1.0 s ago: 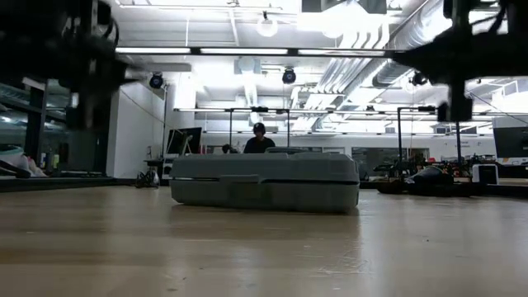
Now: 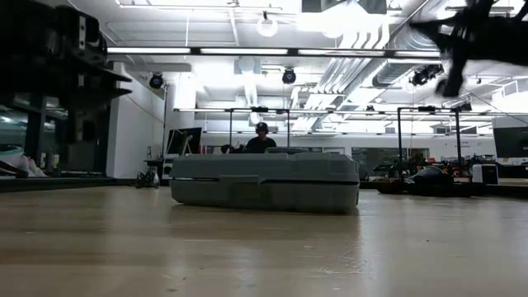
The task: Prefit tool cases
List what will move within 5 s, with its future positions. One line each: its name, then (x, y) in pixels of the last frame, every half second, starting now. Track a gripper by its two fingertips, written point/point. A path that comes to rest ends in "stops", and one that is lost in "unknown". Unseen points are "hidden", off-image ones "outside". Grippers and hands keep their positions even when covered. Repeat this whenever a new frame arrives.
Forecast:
robot's left gripper: (130, 90)/(130, 83) (120, 79)/(120, 72) (149, 85)/(150, 79) stops
robot's right gripper: (409, 20)/(409, 20) (419, 82)/(419, 82) (431, 80)/(431, 80) stops

